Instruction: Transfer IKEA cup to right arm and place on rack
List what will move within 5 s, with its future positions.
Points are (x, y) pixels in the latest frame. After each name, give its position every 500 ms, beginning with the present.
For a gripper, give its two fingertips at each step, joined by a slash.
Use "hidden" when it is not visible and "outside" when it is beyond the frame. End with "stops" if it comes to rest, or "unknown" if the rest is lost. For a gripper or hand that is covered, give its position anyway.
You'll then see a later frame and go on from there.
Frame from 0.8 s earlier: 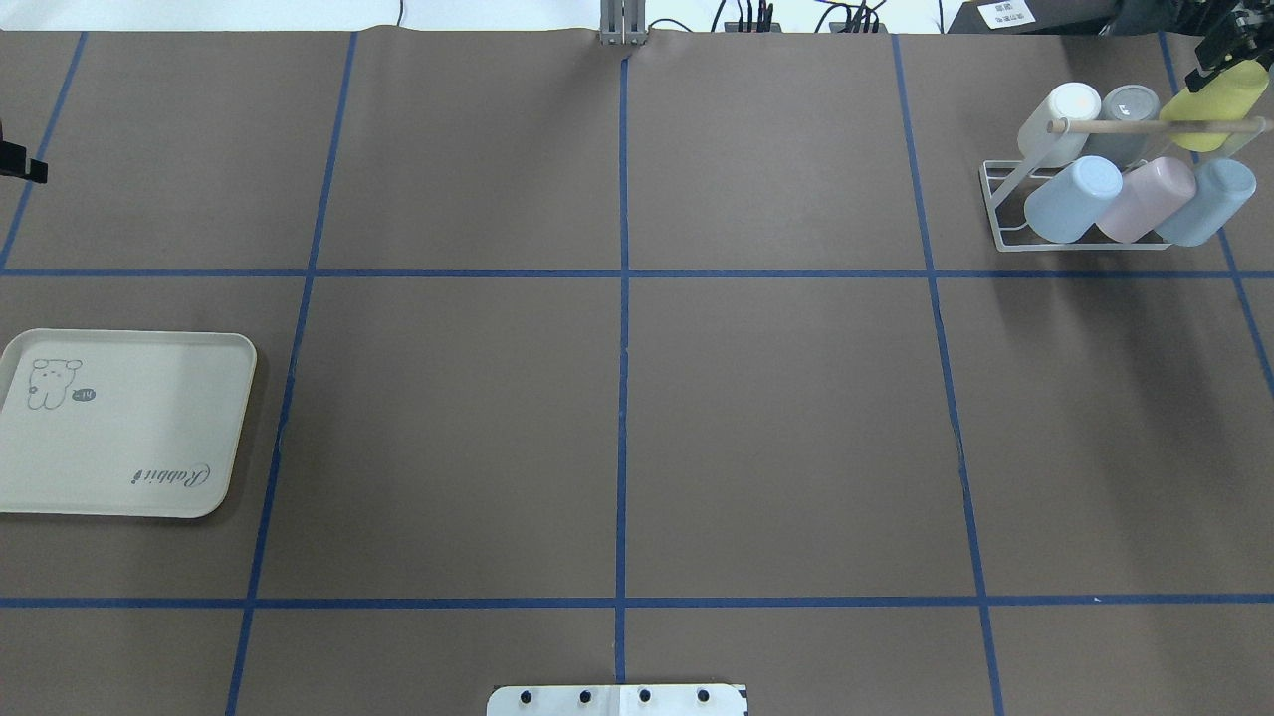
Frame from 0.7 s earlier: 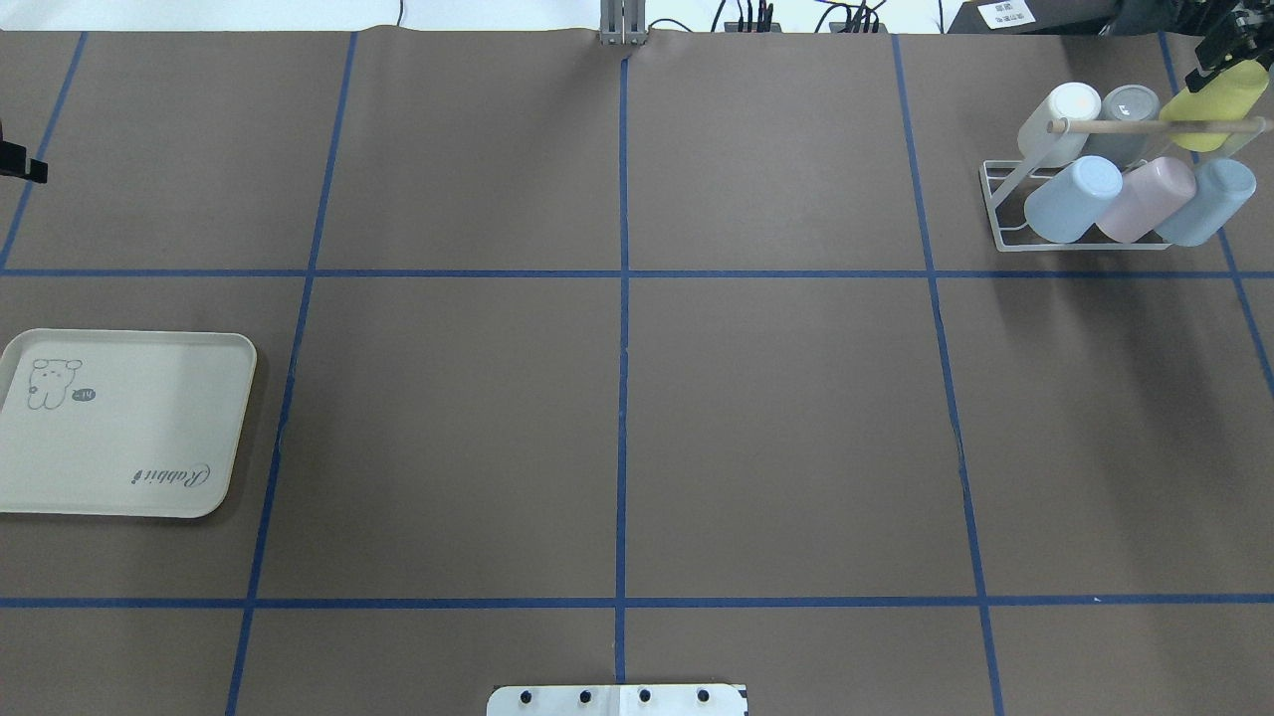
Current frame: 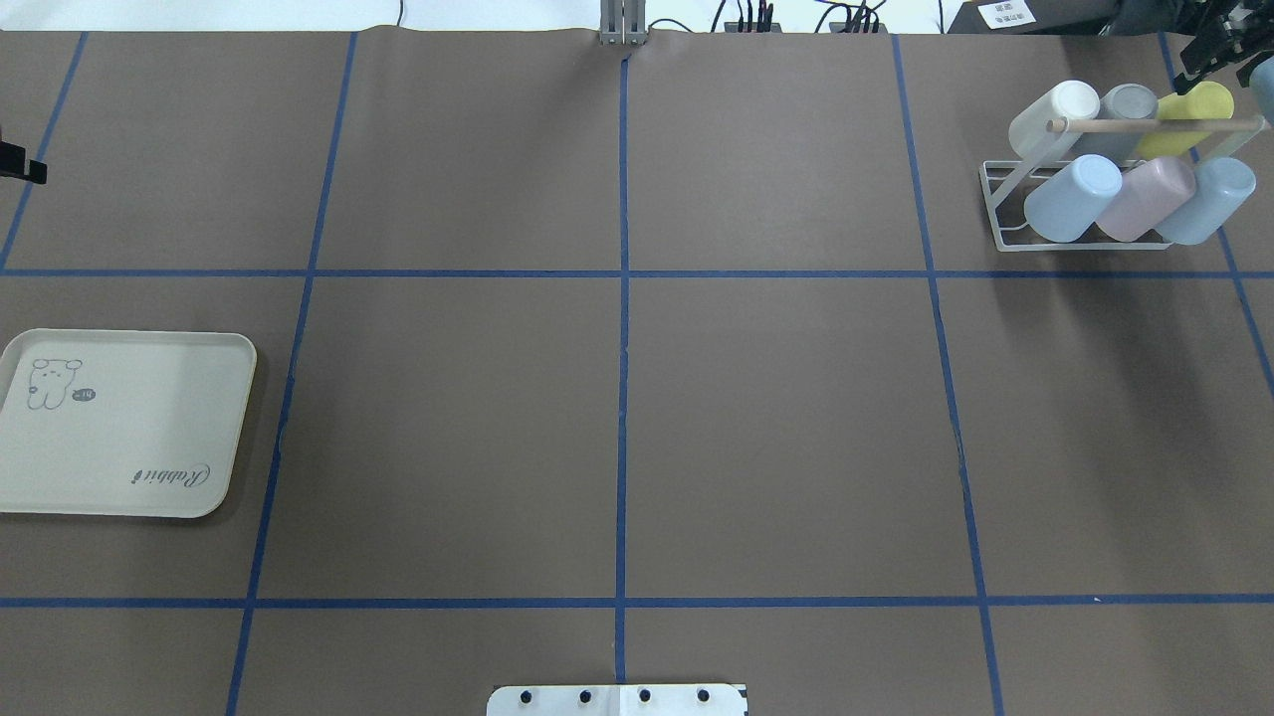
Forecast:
robot's left gripper: outside/(43, 175) outside/(29, 174) outside outside outside stops
robot's right gripper: (1178, 89)/(1234, 82) (1175, 69)/(1245, 60) (1247, 86)/outside outside outside outside outside outside outside outside outside

